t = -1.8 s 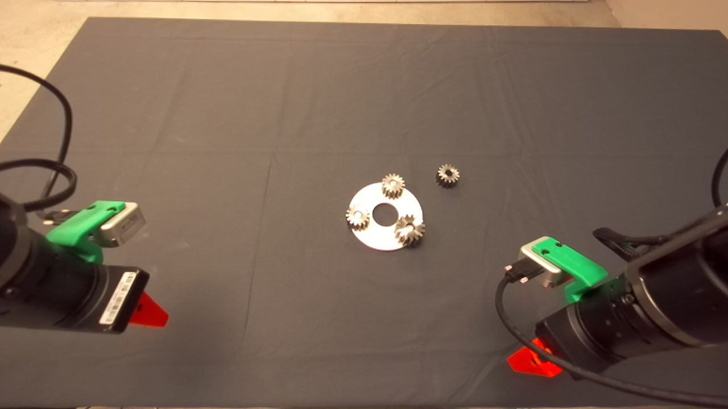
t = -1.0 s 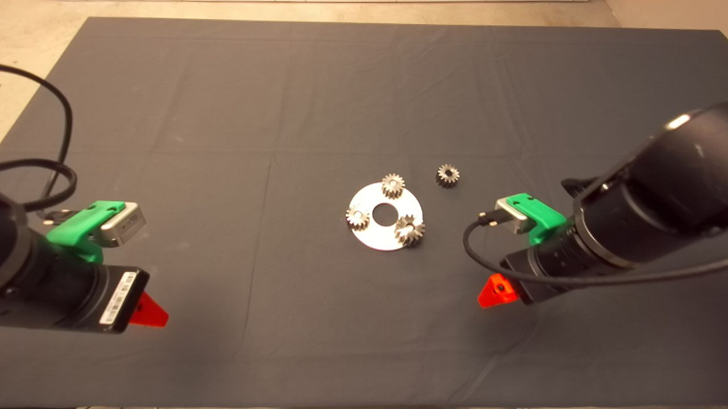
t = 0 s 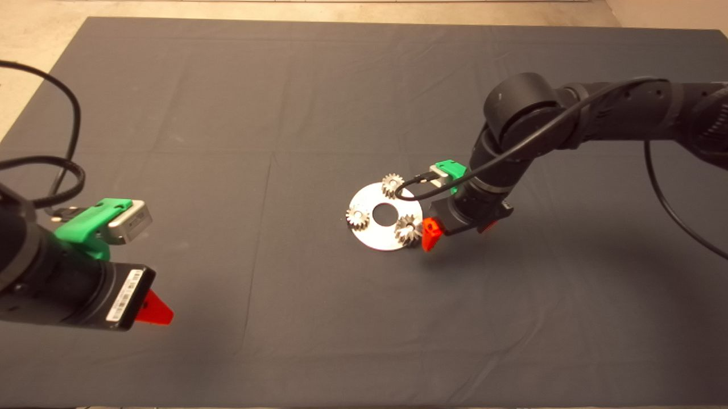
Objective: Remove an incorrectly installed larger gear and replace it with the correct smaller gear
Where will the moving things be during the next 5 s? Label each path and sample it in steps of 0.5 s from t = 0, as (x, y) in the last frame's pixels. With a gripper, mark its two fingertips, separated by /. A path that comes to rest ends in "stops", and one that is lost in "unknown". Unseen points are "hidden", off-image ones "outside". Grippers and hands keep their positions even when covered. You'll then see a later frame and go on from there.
right gripper: (425, 250)/(479, 232) (414, 252)/(466, 234) (401, 252)/(453, 234) (389, 252)/(441, 233) (387, 245)/(437, 226) (388, 240)/(436, 221) (390, 240)/(434, 222) (393, 240)/(428, 224) (396, 239)/(422, 228) stops

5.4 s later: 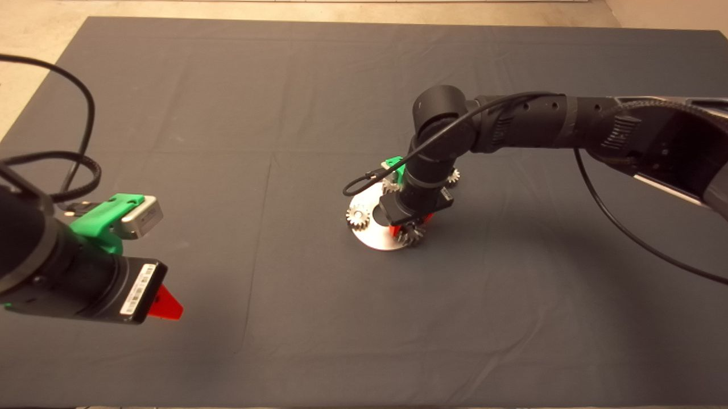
large metal gear: (409, 231) (409, 231) (410, 225) (411, 195) (426, 186) (463, 199) (487, 210) (486, 214) stops
left gripper: (182, 315)/(177, 311) (182, 315)/(177, 311) (181, 314)/(177, 311) (177, 310)/(172, 307) (170, 309)/(166, 306) (171, 306)/(166, 303) stops
right gripper: (395, 236)/(422, 226) (395, 236)/(422, 226) (395, 231)/(422, 221) (395, 201)/(425, 190) (409, 189)/(440, 179) (446, 199)/(477, 191) (472, 211)/(502, 204) (470, 214)/(502, 207) (469, 218)/(503, 211) (466, 220)/(503, 212) (460, 214)/(500, 207)

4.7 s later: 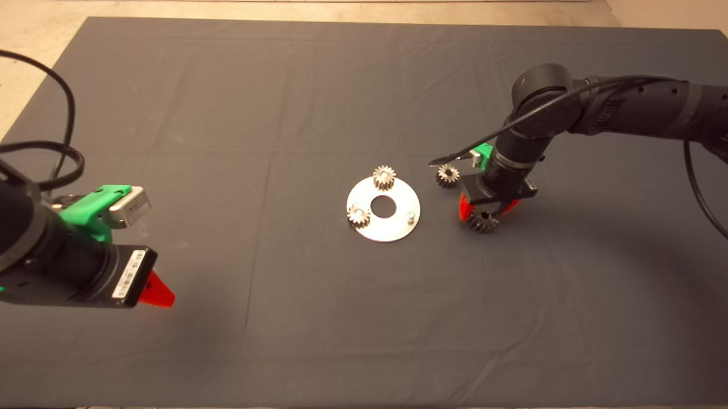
right gripper: (463, 220)/(503, 212) (458, 209)/(497, 202) (445, 213)/(484, 203) (440, 209)/(476, 198) (438, 197)/(470, 184) (437, 186)/(465, 171) (442, 185)/(468, 170) (443, 184)/(468, 169) (439, 186)/(464, 171) stops

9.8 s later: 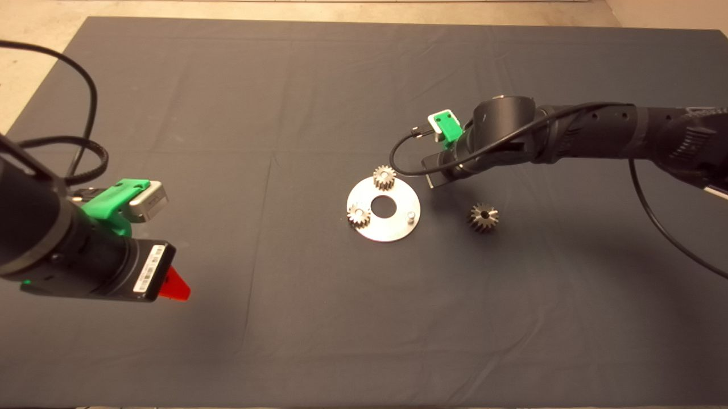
small metal gear: hidden hidden hidden (444, 201) (426, 193) hidden hidden hidden hidden hidden hidden
right gripper: (439, 176)/(454, 165) (437, 177)/(452, 166) (435, 190)/(452, 178) (434, 204)/(453, 192) (416, 201)/(434, 186) (403, 193)/(418, 178) (398, 192)/(413, 177) (399, 205)/(414, 190) (398, 207)/(413, 192) (398, 211)/(413, 196) (403, 211)/(418, 197)

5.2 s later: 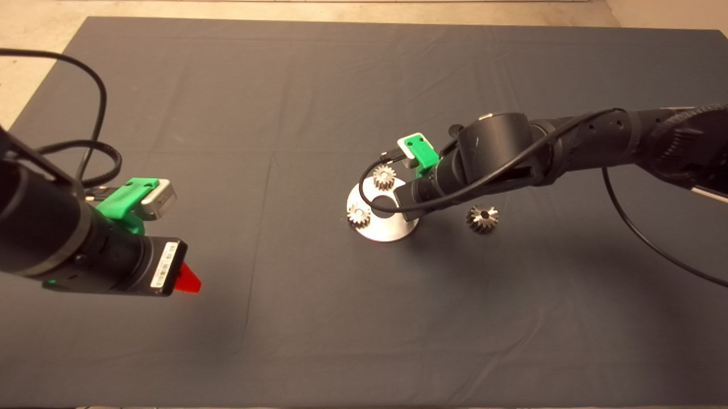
right gripper: (405, 211)/(420, 197) (407, 215)/(422, 200) (409, 218)/(424, 204) (409, 219)/(424, 204) (408, 221)/(423, 206) (403, 222)/(418, 208) (400, 222)/(415, 207) (397, 223)/(416, 205) (394, 224)/(416, 203) (386, 216)/(412, 190) (445, 155)/(482, 87)

